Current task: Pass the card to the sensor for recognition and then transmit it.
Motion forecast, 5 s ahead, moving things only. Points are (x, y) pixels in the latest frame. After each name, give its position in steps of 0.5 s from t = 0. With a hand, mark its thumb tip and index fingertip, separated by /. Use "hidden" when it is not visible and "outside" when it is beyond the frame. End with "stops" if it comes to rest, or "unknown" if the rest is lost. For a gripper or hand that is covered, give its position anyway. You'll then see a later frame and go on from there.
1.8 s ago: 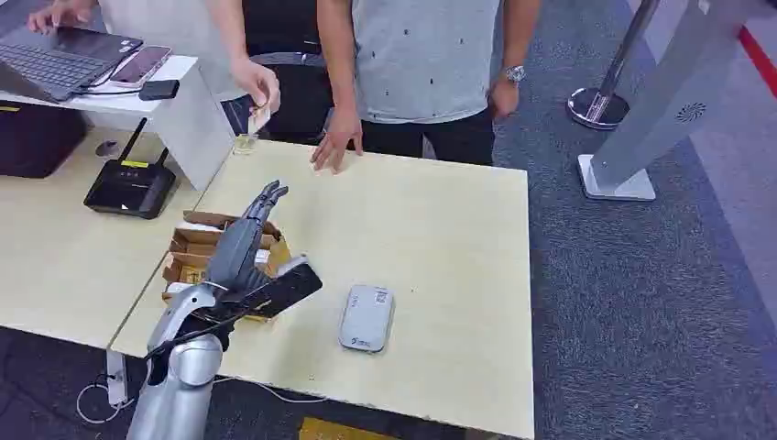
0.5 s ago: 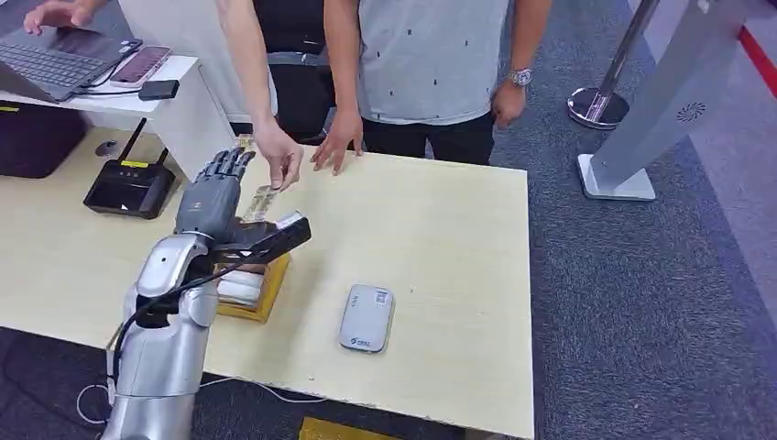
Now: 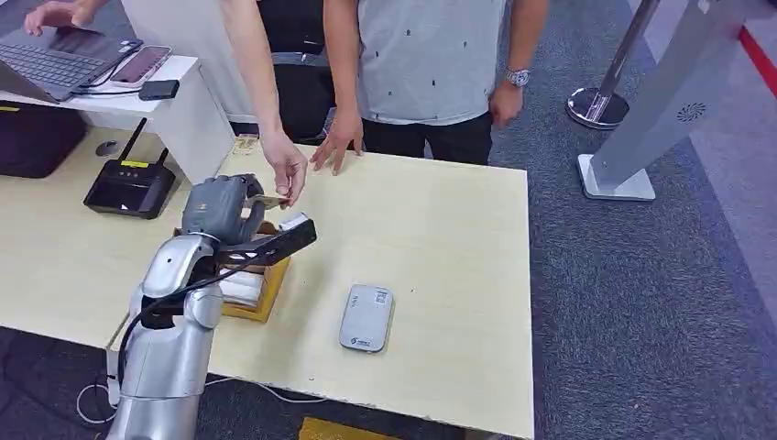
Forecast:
beige printed card: (267, 201) (266, 204) (303, 240) (340, 276) (378, 311) (375, 321) (355, 308) (302, 244) (234, 171) (187, 159) (174, 157)
grey robot hand: (260, 204)/(260, 193) (262, 205)/(261, 193) (299, 241)/(300, 229) (337, 278)/(339, 264) (374, 314)/(378, 299) (368, 324)/(371, 310) (346, 313)/(349, 299) (294, 252)/(294, 239) (226, 181)/(223, 169) (178, 171)/(175, 157) (169, 170)/(164, 153)
right hand of person in white shirt: (282, 193)/(289, 203) (272, 147)/(289, 159) (233, 115)/(244, 125) (194, 83)/(198, 91) (155, 51)/(153, 57) (155, 52)/(154, 59) (155, 52)/(155, 60) (159, 48)/(161, 56) (206, 50)/(214, 55) (192, 137)/(198, 159) (187, 140)/(183, 156)

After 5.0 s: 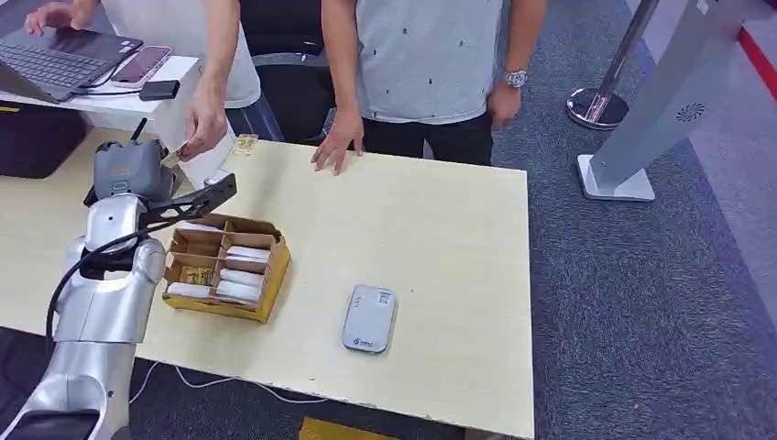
beige printed card: (174, 157) (225, 149) (244, 142) (243, 148) (241, 150) stops
grey robot hand: (169, 170)/(164, 153) (187, 185)/(164, 127) (227, 207)/(205, 132) (266, 275)/(270, 203) (260, 297)/(268, 226) (255, 320)/(266, 248) (248, 340)/(261, 269) (230, 335)/(238, 262) (222, 321)/(226, 248) (223, 306)/(226, 257) (224, 289)/(227, 272)
left hand of person in white shirt: (57, 24)/(36, 33) (58, 24)/(40, 33) (57, 24)/(39, 34) (57, 26)/(38, 34) (58, 26)/(37, 34) (59, 26)/(36, 33) (60, 26)/(36, 33) (60, 25)/(38, 33) (110, 26)/(73, 49) (144, 32)/(103, 71) (145, 36)/(114, 81)
right hand of person in white shirt: (187, 140)/(183, 156) (234, 133)/(239, 140) (248, 131)/(257, 139) (243, 139)/(251, 148) (241, 139)/(249, 149) (239, 139)/(246, 149) (238, 139)/(244, 150) (235, 133)/(240, 145) (175, 86)/(181, 98) (142, 57)/(150, 70) (150, 57)/(158, 72)
left hand of person in grey shirt: (361, 154)/(336, 174) (359, 154)/(337, 177) (358, 154)/(336, 179) (359, 154)/(336, 179) (359, 154)/(337, 177) (358, 154)/(337, 176) (358, 154)/(338, 175) (359, 154)/(338, 174) (354, 164)/(327, 175) (347, 172)/(318, 177) (343, 175)/(316, 177)
right hand of person in grey shirt: (489, 120)/(497, 128) (489, 121)/(497, 128) (488, 120)/(495, 128) (489, 118)/(497, 125) (489, 118)/(496, 125) (488, 118)/(496, 125) (488, 118)/(496, 125) (492, 120)/(500, 127) (507, 151)/(523, 163) (515, 180)/(536, 195) (515, 192)/(534, 207)

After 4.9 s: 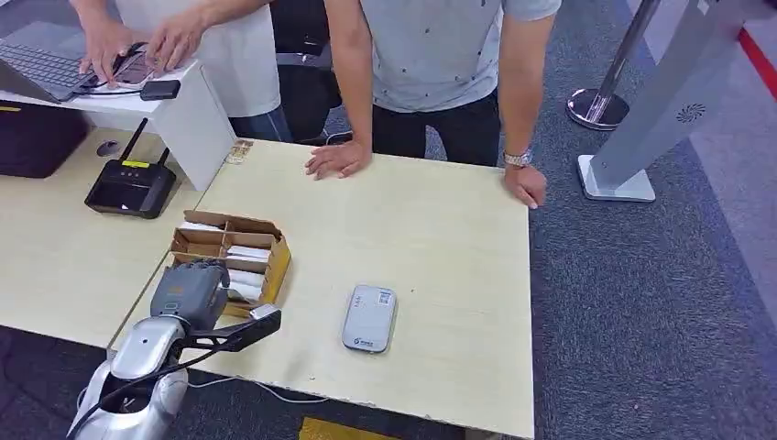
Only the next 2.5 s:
gold printed card: hidden hidden (220, 245) (199, 200) (179, 172) (174, 154)
grey robot hand: (225, 292)/(227, 275) (222, 278)/(225, 263) (212, 245)/(213, 231) (189, 198)/(190, 184) (170, 172)/(171, 157) (165, 156)/(163, 140)
left hand of person in white shirt: (143, 38)/(112, 85) (152, 29)/(122, 62) (156, 18)/(128, 36) (145, 7)/(119, 16) (127, 3)/(101, 12) (119, 2)/(93, 11)
right hand of person in white shirt: (149, 56)/(158, 72) (154, 59)/(159, 71) (174, 57)/(174, 67) (206, 99)/(216, 115) (206, 161)/(225, 181) (188, 148)/(194, 158)

